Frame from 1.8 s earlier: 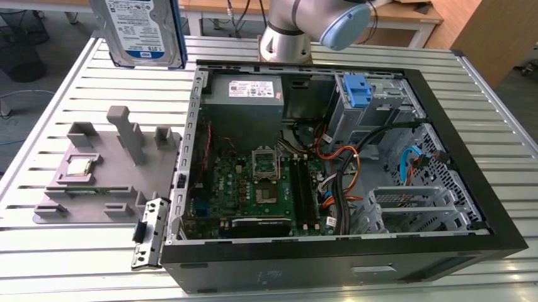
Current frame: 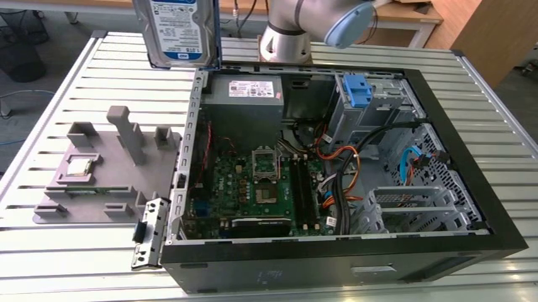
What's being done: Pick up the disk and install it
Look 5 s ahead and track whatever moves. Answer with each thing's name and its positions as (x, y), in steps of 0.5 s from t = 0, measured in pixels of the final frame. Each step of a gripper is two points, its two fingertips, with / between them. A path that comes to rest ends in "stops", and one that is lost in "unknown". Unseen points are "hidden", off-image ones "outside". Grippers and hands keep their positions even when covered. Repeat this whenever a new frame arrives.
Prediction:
hard disk in blue caddy: (177, 12) (188, 13) (199, 13) (208, 13) (216, 14) (224, 14) (233, 15) (243, 15) (253, 16) (263, 17) (274, 18)

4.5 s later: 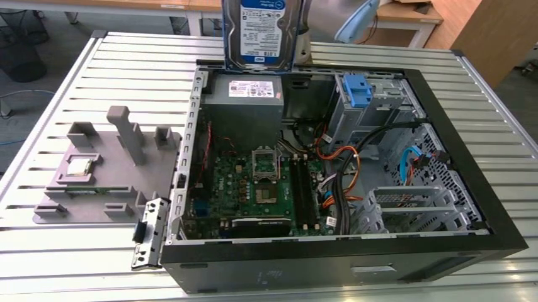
hard disk in blue caddy: (263, 17) (274, 18) (285, 18) (296, 19) (306, 20) (308, 22) (310, 23) (312, 24) (315, 26) (318, 28) (320, 31)
gripper: outside outside outside outside outside outside outside outside/(311, 1) outside/(314, 3) outside/(316, 6) outside/(320, 9)

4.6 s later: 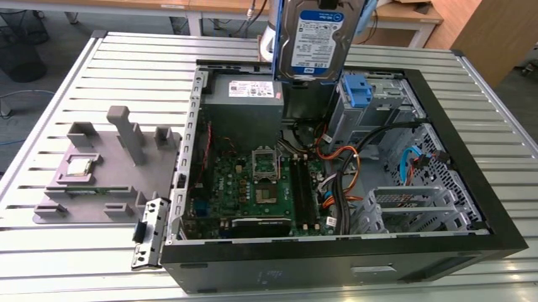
hard disk in blue caddy: (319, 29) (320, 31) (321, 34) (323, 37) (324, 39) (325, 39) (326, 40) (327, 40) (329, 42) (330, 44) (332, 48)
gripper: outside/(317, 6) outside/(320, 9) (319, 3)/(322, 13) (320, 5)/(323, 16) (321, 6)/(324, 17) (321, 7)/(324, 18) (321, 7)/(325, 18) (325, 7)/(328, 18) (327, 8)/(330, 18) (328, 11)/(332, 22) (330, 14)/(333, 25)

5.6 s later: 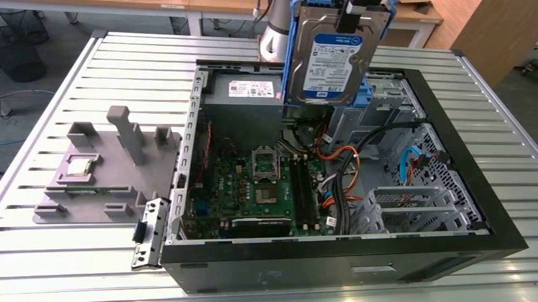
hard disk in blue caddy: (334, 53) (335, 57) (336, 62) (338, 66) (340, 70) (341, 76) (344, 82) (346, 88) (348, 92) (350, 95) (351, 96)
gripper: (331, 18)/(335, 30) (333, 22)/(337, 34) (335, 26)/(339, 39) (336, 31)/(340, 43) (338, 35)/(342, 49) (340, 40)/(345, 54) (342, 45)/(347, 60) (346, 53)/(351, 68) (348, 58)/(353, 73) (349, 61)/(355, 77) (350, 62)/(355, 78)

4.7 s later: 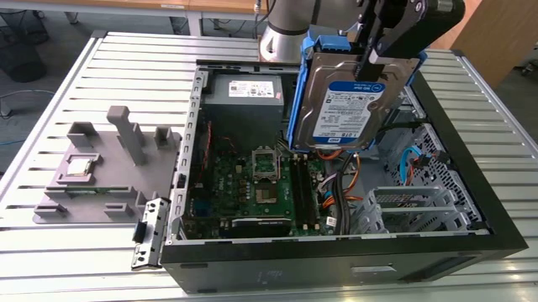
hard disk in blue caddy: (351, 96) (352, 96) (355, 96) (359, 97) (364, 97) (368, 97) (369, 98) (371, 100) (372, 103) (374, 107) (377, 113)
gripper: (350, 62)/(355, 78) (350, 62)/(355, 78) (354, 62)/(359, 78) (359, 62)/(365, 78) (365, 62)/(371, 78) (370, 62)/(376, 78) (370, 62)/(377, 78) (371, 64)/(378, 80) (373, 67)/(379, 84) (375, 71)/(382, 89) (378, 77)/(385, 95)

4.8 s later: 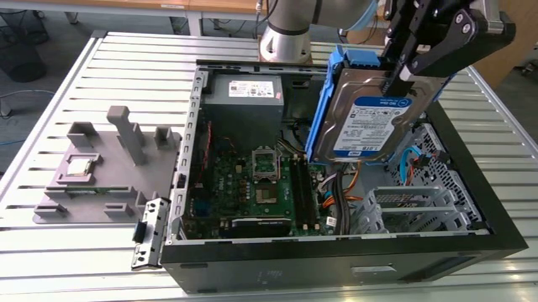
hard disk in blue caddy: (376, 110) (379, 117) (382, 124) (384, 130) (385, 132) (386, 133) (386, 134) (389, 135) (395, 136) (403, 137) (408, 138)
gripper: (377, 75)/(384, 92) (380, 81)/(388, 100) (384, 88)/(392, 108) (388, 95)/(396, 115) (390, 98)/(399, 118) (391, 98)/(399, 118) (391, 99)/(399, 120) (392, 101)/(400, 121) (400, 101)/(409, 121) (412, 101)/(422, 121) (417, 102)/(427, 122)

